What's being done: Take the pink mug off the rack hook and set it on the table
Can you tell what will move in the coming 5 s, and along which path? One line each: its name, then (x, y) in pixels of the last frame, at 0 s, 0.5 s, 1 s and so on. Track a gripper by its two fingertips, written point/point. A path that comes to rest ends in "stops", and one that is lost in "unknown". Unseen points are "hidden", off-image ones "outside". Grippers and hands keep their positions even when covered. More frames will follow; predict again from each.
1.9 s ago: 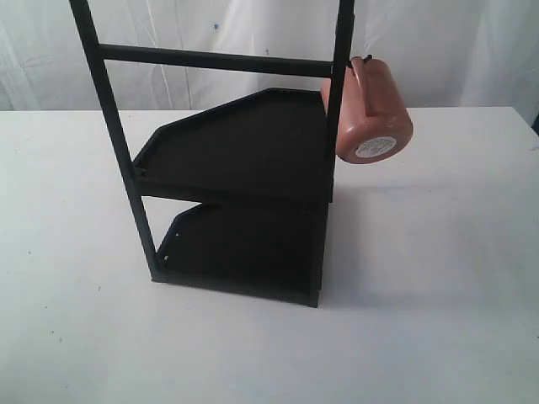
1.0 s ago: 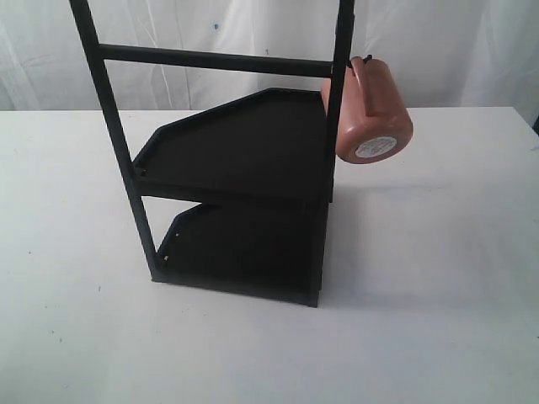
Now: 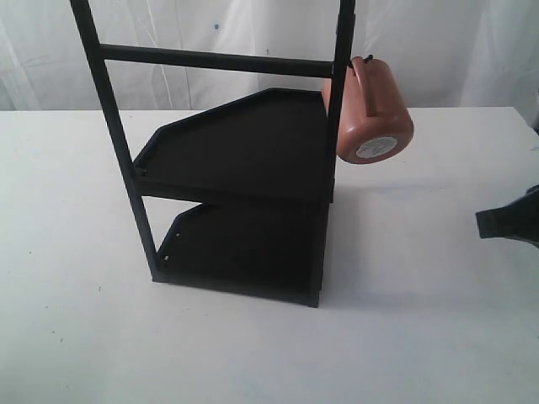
pink mug: (367, 110) (367, 110) (367, 110) (367, 110) (367, 110) (370, 110) (382, 108) (430, 93) (508, 99) (526, 146) (467, 168)
robot's right gripper: (510, 226)/(511, 226) (478, 144)/(478, 144) (404, 78)/(420, 71) (349, 72)/(378, 63) (345, 88)/(374, 80) (351, 93)/(365, 89) (354, 95)/(361, 93) (395, 79)/(402, 76) (475, 98)/(484, 95) (515, 125)/(524, 124) (418, 176)/(425, 173)

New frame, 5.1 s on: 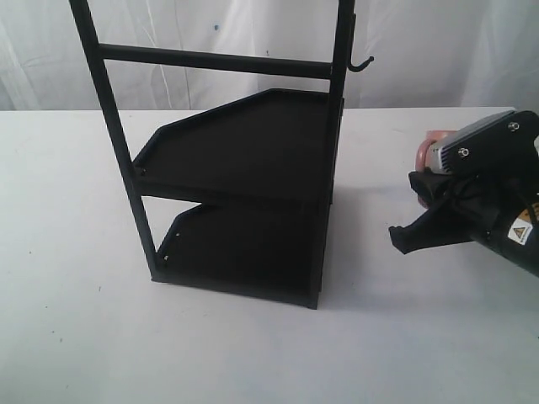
pink mug: (455, 173) (434, 198) (390, 194) (390, 209) (377, 220) (377, 228) (378, 236) (383, 245) (387, 249) stops
robot's right gripper: (417, 178)/(423, 175) (393, 206)/(398, 203) (356, 214)/(361, 209) (357, 217)/(362, 213) (336, 231)/(341, 226) (350, 228)/(355, 223) (346, 254)/(350, 250) (341, 258)/(351, 249) (340, 269)/(357, 256) (325, 284)/(342, 270) (437, 244)/(449, 241)

